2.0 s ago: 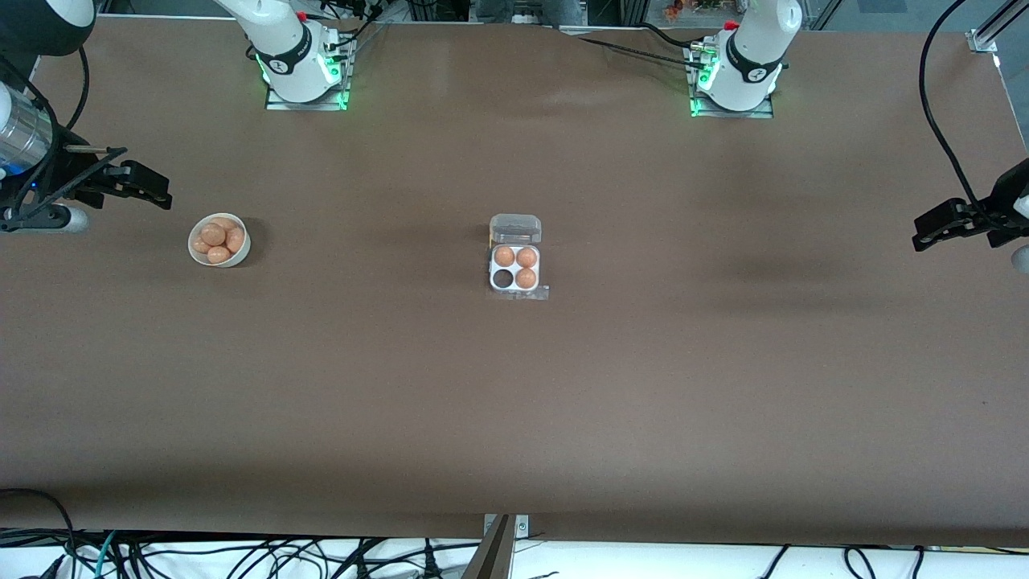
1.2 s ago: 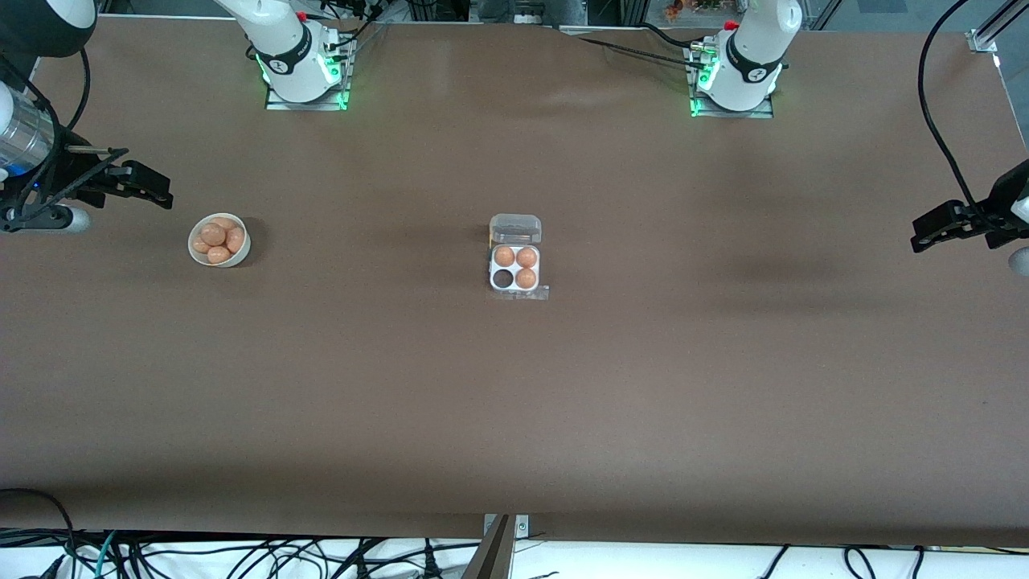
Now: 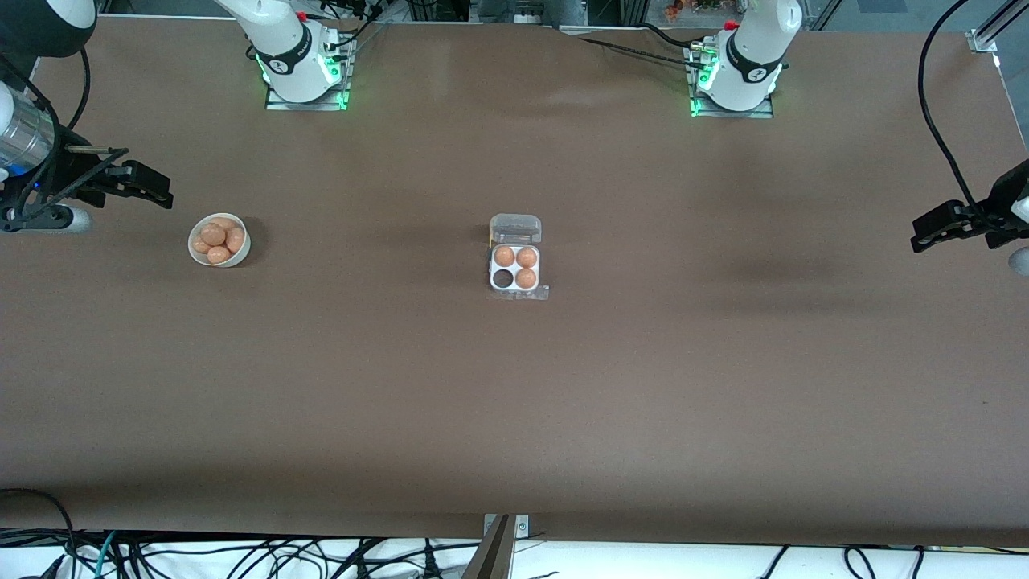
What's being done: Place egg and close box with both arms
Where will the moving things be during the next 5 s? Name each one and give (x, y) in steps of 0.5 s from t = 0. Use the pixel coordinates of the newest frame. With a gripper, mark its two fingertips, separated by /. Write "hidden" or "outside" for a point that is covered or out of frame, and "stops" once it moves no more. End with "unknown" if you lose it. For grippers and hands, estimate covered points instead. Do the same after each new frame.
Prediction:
robot's right gripper: (107, 202)/(168, 203) (107, 202)/(168, 203) (114, 205)/(174, 207) (146, 228)/(201, 229) (178, 236)/(227, 236) (177, 231)/(225, 229) (187, 235)/(233, 232) (193, 237)/(235, 233) (195, 237)/(226, 233) stops

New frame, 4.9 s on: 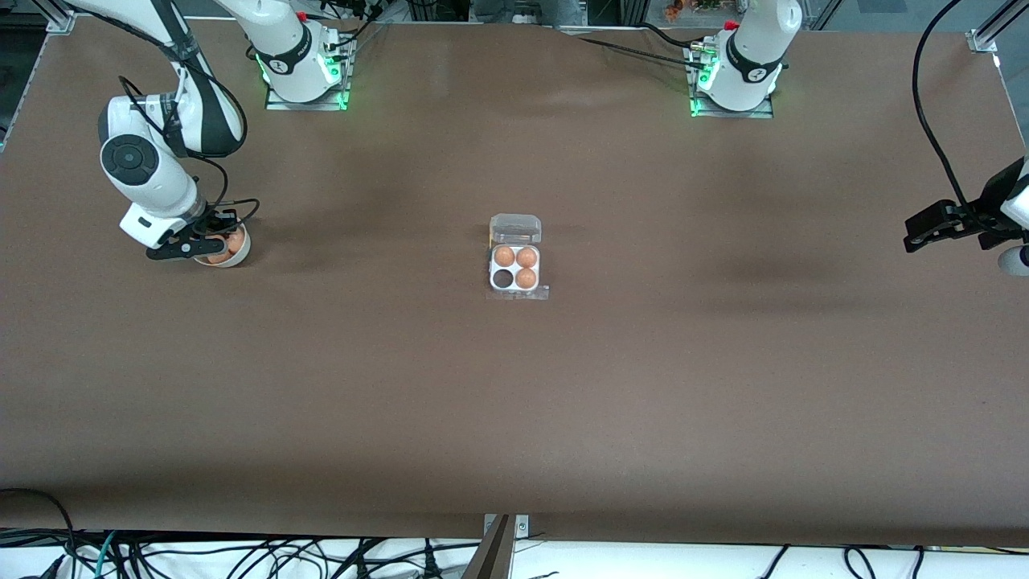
robot's left gripper: (910, 246)/(979, 242) (910, 246)/(979, 242) (910, 246)/(980, 242) (908, 248)/(976, 245) (909, 249)/(977, 245) (908, 250)/(976, 246) (907, 251)/(974, 247) (906, 251)/(973, 247) (906, 251)/(973, 247) (904, 251)/(972, 247) (884, 247)/(951, 245)
robot's right gripper: (198, 238)/(224, 235) (200, 238)/(223, 235) (196, 240)/(220, 237) (191, 242)/(215, 240) (227, 254)/(252, 251) (309, 268)/(333, 270) (406, 264)/(429, 268) (466, 264)/(488, 271) (490, 266)/(510, 272) stops

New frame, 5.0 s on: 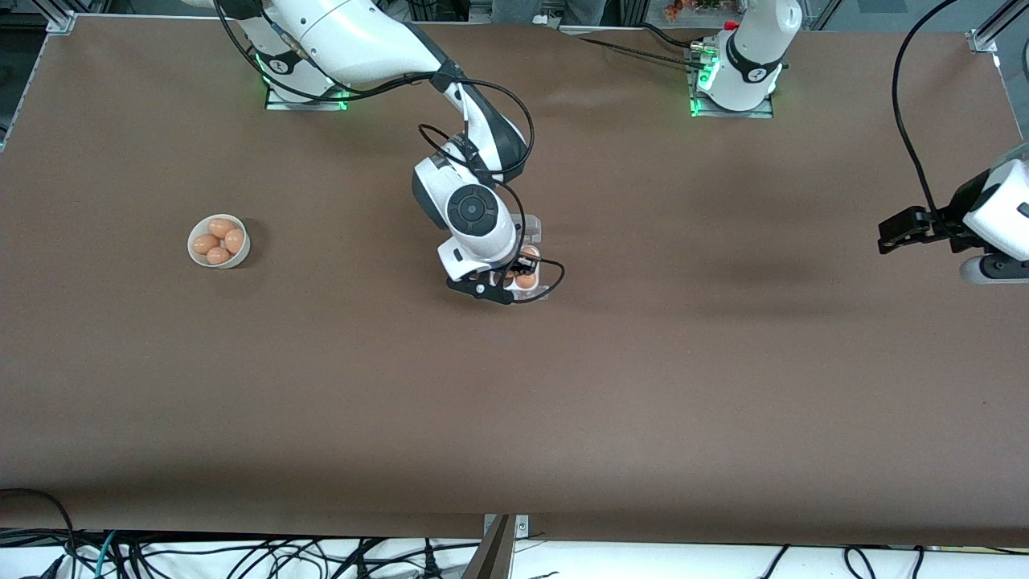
robot's left gripper: (883, 247)/(949, 245) (854, 242)/(919, 241) (773, 217)/(834, 223) (665, 195)/(690, 192) (595, 161)/(595, 161) (556, 151)/(557, 151) (528, 164)/(528, 164) (511, 176)/(511, 176) (508, 190)/(509, 190) (511, 202)/(511, 201) (512, 217)/(512, 217)
robot's right gripper: (495, 265)/(517, 271) (484, 267)/(524, 279) (428, 305)/(470, 318) (339, 313)/(386, 324) (203, 283)/(258, 286) (111, 208)/(173, 208) (94, 197)/(157, 199) (100, 201)/(162, 203) stops

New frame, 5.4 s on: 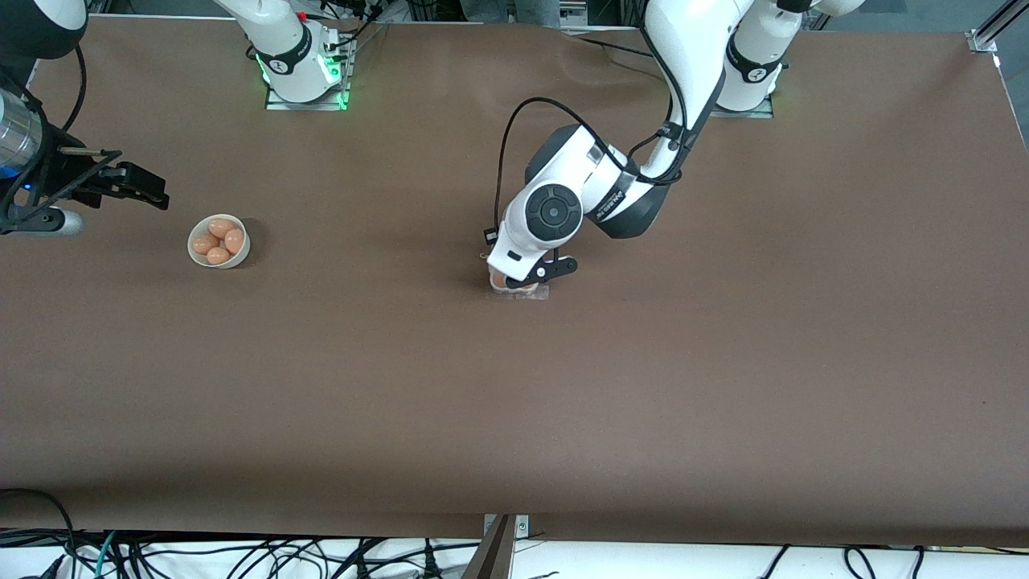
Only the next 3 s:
robot's left gripper: (511, 231)/(512, 231) (553, 269)/(570, 265) (670, 312)/(716, 305) (753, 337)/(810, 327) (880, 314)/(944, 307) (881, 285)/(944, 280) (849, 263)/(912, 261)

